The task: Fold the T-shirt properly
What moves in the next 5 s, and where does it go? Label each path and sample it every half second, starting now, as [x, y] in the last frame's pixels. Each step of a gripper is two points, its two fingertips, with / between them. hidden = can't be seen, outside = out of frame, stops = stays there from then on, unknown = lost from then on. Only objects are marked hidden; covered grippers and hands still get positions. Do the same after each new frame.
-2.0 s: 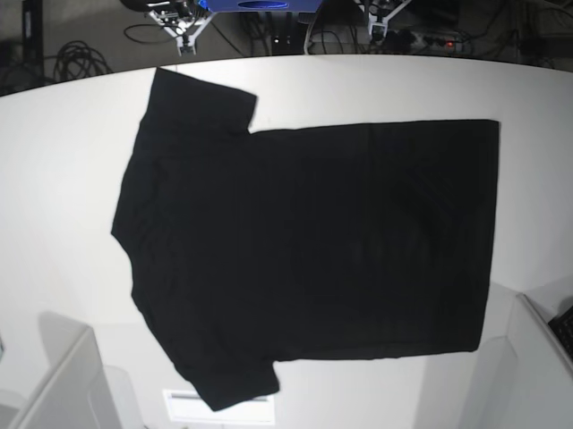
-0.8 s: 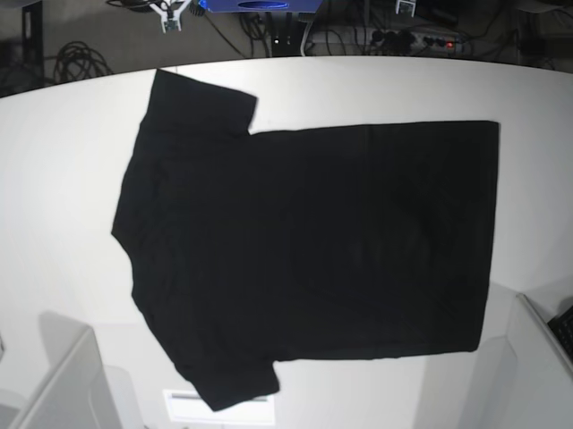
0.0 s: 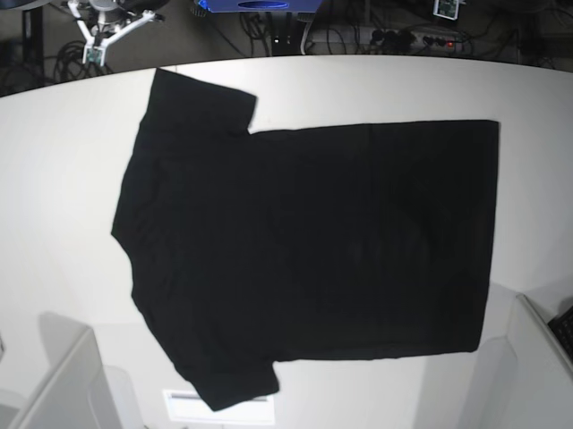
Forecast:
black T-shirt: [300, 239] [300, 239] [300, 239] [300, 239] [300, 239] [300, 239] [300, 239] [300, 239] [300, 239] [301, 235] [301, 219]
robot's left gripper: [432, 20]/[432, 20] [442, 59]/[442, 59] [457, 84]/[424, 81] [502, 107]/[474, 108] [505, 107]/[481, 112] [535, 110]/[513, 123] [521, 109]/[505, 126] [493, 133]/[477, 149] [490, 145]/[479, 158] [480, 135]/[480, 136] [482, 114]/[481, 115]
robot's right gripper: [112, 40]/[112, 40] [114, 105]/[111, 105] [127, 113]/[110, 108] [148, 115]/[130, 111] [185, 123]/[168, 121] [177, 112]/[177, 112] [178, 112]/[178, 112] [179, 111]/[179, 111] [179, 111]/[179, 111] [178, 110]/[178, 110] [171, 89]/[171, 89]

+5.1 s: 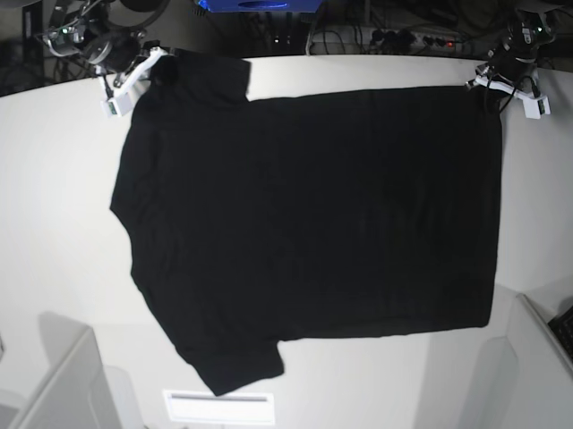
black T-shirt: [301, 215] [302, 219] [305, 226] [309, 240] [308, 252] [306, 257] stops
robot's left gripper: [483, 113]/[482, 113] [485, 128]/[484, 128] [489, 157]/[488, 157] [494, 172]/[493, 172] [497, 192]/[497, 192] [500, 205]/[499, 205] [491, 216]/[490, 217] [498, 226]/[497, 227] [507, 217]/[493, 236] [539, 187]/[519, 210] [529, 145]/[512, 169]
robot's right gripper: [169, 89]/[169, 89] [168, 121]/[168, 121] [166, 163]/[165, 163] [169, 197]/[169, 197] [177, 224]/[177, 224] [170, 247]/[170, 246] [186, 259]/[185, 259] [182, 268]/[182, 268] [190, 270]/[175, 265] [129, 249]/[116, 234] [138, 193]/[129, 175]

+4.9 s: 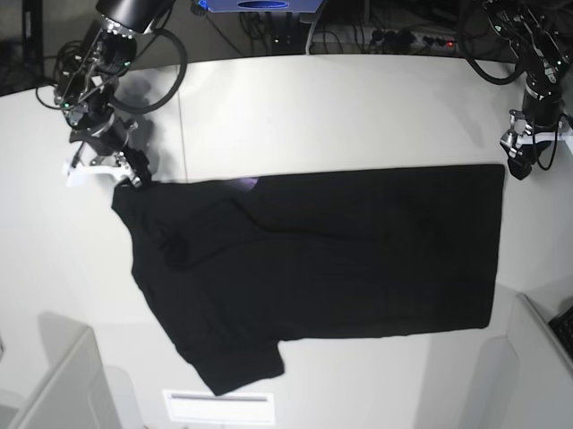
black T-shirt: [304, 260] [304, 260] [304, 260] [304, 260] [304, 260] [303, 250] [299, 224] [300, 199] [301, 181] [302, 171] [302, 167]
robot's left gripper: [536, 154]/[518, 178] [522, 152]/[508, 178] [509, 164]/[494, 189] [505, 178]/[492, 204] [481, 191]/[481, 192] [483, 185]/[482, 185] [482, 151]/[482, 152] [488, 138]/[487, 138] [486, 114]/[485, 115] [485, 101]/[484, 102] [485, 95]/[484, 96]
robot's right gripper: [136, 193]/[127, 175] [132, 206]/[125, 188] [128, 211]/[121, 193] [128, 211]/[121, 193] [127, 203]/[124, 197] [114, 200]/[114, 199] [107, 167]/[106, 165] [113, 129]/[112, 127] [115, 103]/[114, 102] [115, 94]/[114, 93] [117, 96]/[114, 90]

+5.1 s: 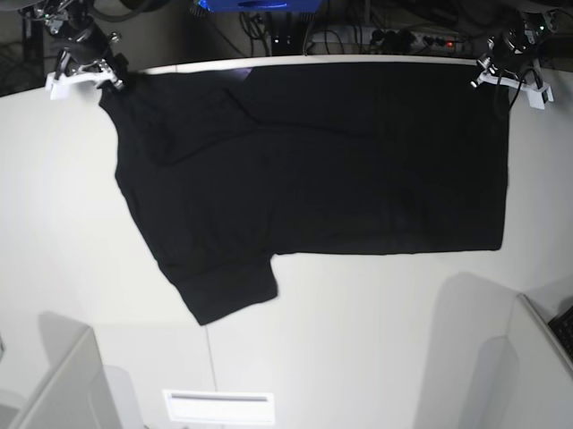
robot's left gripper: [487, 93]/[481, 98] [540, 86]/[511, 114] [559, 144]/[540, 161] [549, 172]/[548, 172] [550, 170]/[550, 170] [553, 169]/[548, 173] [555, 161]/[542, 171] [556, 206]/[531, 231] [541, 235]/[510, 256] [513, 247]/[479, 263] [511, 247]/[477, 262]
robot's right gripper: [119, 99]/[113, 89] [79, 107]/[70, 92] [115, 207]/[102, 195] [130, 278]/[117, 266] [163, 305]/[140, 292] [194, 300]/[169, 291] [188, 292]/[179, 289] [185, 289]/[184, 289] stops

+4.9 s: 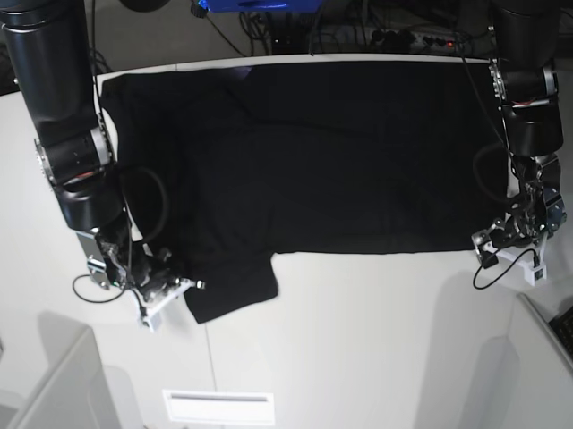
black T-shirt: [302, 167] [302, 167] [302, 167] [302, 166] [303, 163] [304, 153] [304, 145] [304, 137] [304, 132] [308, 138] [309, 141]
robot's left gripper: [512, 246]/[478, 262] [494, 251]/[488, 254] [483, 250]/[482, 250] [497, 252]/[495, 253] [488, 239]/[487, 240] [479, 223]/[478, 223] [489, 207]/[487, 207] [499, 200]/[497, 200] [497, 189]/[496, 189] [508, 207]/[507, 207] [512, 226]/[510, 226]
robot's right gripper: [185, 290]/[184, 289] [184, 289]/[183, 289] [185, 290]/[184, 290] [182, 291]/[181, 291] [170, 279]/[170, 279] [150, 253]/[149, 252] [132, 230]/[131, 229] [129, 205]/[128, 205] [116, 203]/[116, 203] [118, 221]/[117, 221] [127, 232]/[126, 232]

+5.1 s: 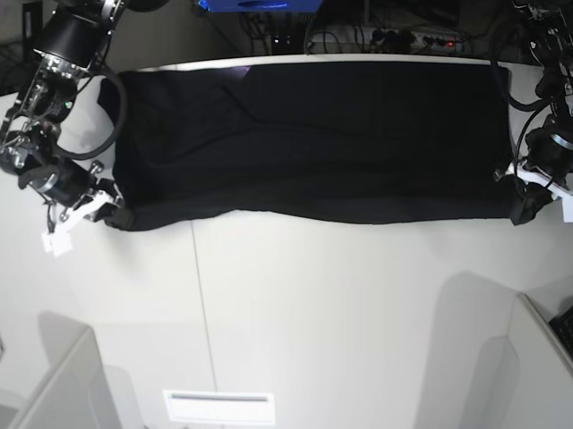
black T-shirt: [309, 141] [303, 129] [300, 123] [302, 120] [304, 118] [305, 116] [306, 114] [306, 114] [306, 114] [310, 126] [316, 143]
robot's left gripper: [518, 220]/[516, 220] [518, 182]/[516, 182] [512, 150]/[510, 151] [510, 139]/[509, 140] [524, 136]/[522, 136] [516, 134]/[515, 134] [518, 123]/[517, 123] [525, 122]/[508, 122] [503, 129]/[503, 129] [499, 118]/[499, 118] [496, 157]/[496, 157]
robot's right gripper: [125, 232]/[124, 231] [127, 211]/[126, 210] [112, 195]/[111, 195] [124, 161]/[123, 161] [121, 149]/[121, 149] [133, 130]/[132, 129] [131, 118]/[130, 118] [135, 121]/[118, 115] [134, 138]/[134, 138] [141, 141]/[141, 141] [149, 180]/[149, 180]

